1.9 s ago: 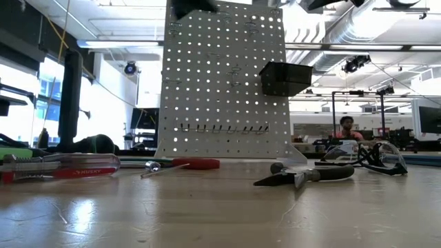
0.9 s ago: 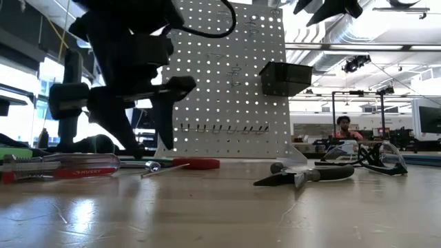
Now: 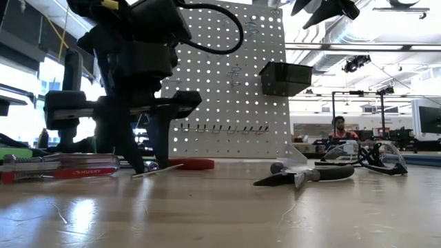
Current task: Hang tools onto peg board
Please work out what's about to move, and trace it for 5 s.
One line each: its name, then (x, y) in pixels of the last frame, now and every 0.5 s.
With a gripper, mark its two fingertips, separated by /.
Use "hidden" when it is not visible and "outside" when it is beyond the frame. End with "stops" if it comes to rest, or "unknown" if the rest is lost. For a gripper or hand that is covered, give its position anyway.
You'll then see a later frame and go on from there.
short chrome socket: (152, 166) (153, 165) (159, 165) (165, 142) (227, 72) (282, 44) hidden hidden hidden hidden hidden
robot's left gripper: (161, 173)/(144, 177) (162, 164)/(155, 166) (169, 166)/(153, 169) (157, 171)/(153, 172) (247, 54)/(246, 54) (291, 34)/(292, 34) (285, 55)/(291, 55) (248, 8)/outside (203, 47)/(208, 34) stops
robot's right gripper: (291, 17)/(302, 28) (291, 17)/(303, 28) (292, 17)/(303, 28) (292, 17)/(303, 28) outside/(306, 7) outside/(310, 3) outside/(310, 2) outside (413, 68)/(422, 69) outside outside

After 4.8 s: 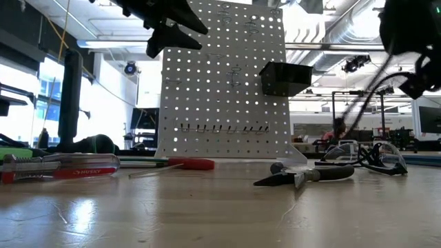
robot's left gripper: (202, 47)/(208, 34) (209, 39)/(215, 25) stops
robot's right gripper: outside outside outside outside outside outside outside outside outside (417, 151)/(417, 151) outside

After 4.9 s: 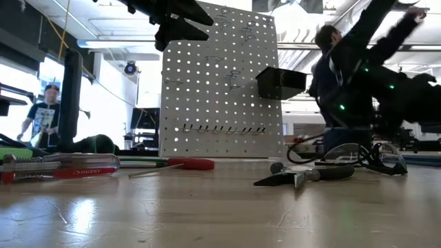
clear safety glasses: (362, 158) (362, 158) (362, 158) (362, 158) (362, 158) (362, 158) (362, 158) (360, 158) (343, 157) (336, 158) (338, 157)
robot's left gripper: (209, 38)/(214, 25) (209, 38)/(214, 25) (215, 26)/(220, 12) (215, 26)/(219, 12) (215, 26)/(219, 13) (213, 31)/(218, 19) (213, 36)/(218, 24) (213, 36)/(218, 24) (212, 38)/(217, 27) stops
robot's right gripper: outside outside outside outside outside outside outside outside (436, 163)/(436, 163) outside outside

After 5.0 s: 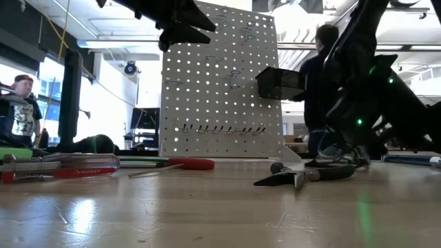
long chrome socket: hidden hidden hidden hidden hidden hidden hidden hidden hidden (411, 168) (373, 168)
clear safety glasses: (338, 157) (333, 158) (329, 158) stops
robot's left gripper: (211, 40)/(216, 30) (204, 52)/(209, 43) (205, 51)/(209, 42) (205, 52)/(209, 41) (206, 57)/(211, 46) (206, 60)/(210, 49) (206, 61)/(211, 50) (208, 59)/(213, 48) (209, 59)/(214, 48) (210, 57)/(214, 46) (211, 55)/(215, 43)
robot's right gripper: outside outside (399, 123)/(399, 123) outside outside outside outside outside outside outside (389, 118)/(389, 118)

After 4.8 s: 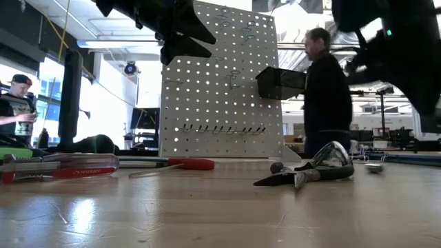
long chrome socket: (374, 168) (372, 169) (371, 169) (372, 170) (382, 170) (363, 111) (337, 37) (283, 52) hidden hidden hidden
robot's left gripper: (211, 55)/(216, 43) (195, 69)/(198, 58) (190, 70)/(192, 58) (190, 70)/(193, 58) (190, 69)/(192, 57) (190, 68)/(193, 56) (197, 58)/(201, 45) (198, 57)/(203, 43) (197, 56)/(203, 42) (197, 56)/(202, 42) (196, 54)/(201, 39)
robot's right gripper: (428, 115)/(428, 115) (360, 137)/(368, 139) (363, 159)/(397, 165) (366, 161)/(400, 166) (370, 171)/(404, 177) (411, 177)/(416, 177) (320, 58)/(321, 59) (278, 68)/(279, 69) (276, 61)/(286, 65) (344, 40)/(359, 50) outside

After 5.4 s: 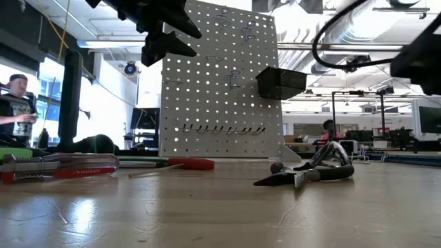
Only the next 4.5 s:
wide chrome socket: hidden hidden (437, 170) (407, 150) (352, 112) (297, 75) hidden hidden hidden hidden
robot's left gripper: (196, 55)/(201, 39) (196, 54)/(201, 39) (196, 54)/(201, 39) (196, 55)/(201, 39) (209, 35)/(213, 17) outside outside outside (141, 38)/(142, 38) (154, 56)/(154, 56)
robot's right gripper: outside outside (435, 176)/outside outside (341, 48)/(348, 51) (280, 51)/(284, 54) (276, 57)/(290, 64) (292, 37)/(305, 44) (316, 50)/(316, 50) (288, 69)/(288, 69)

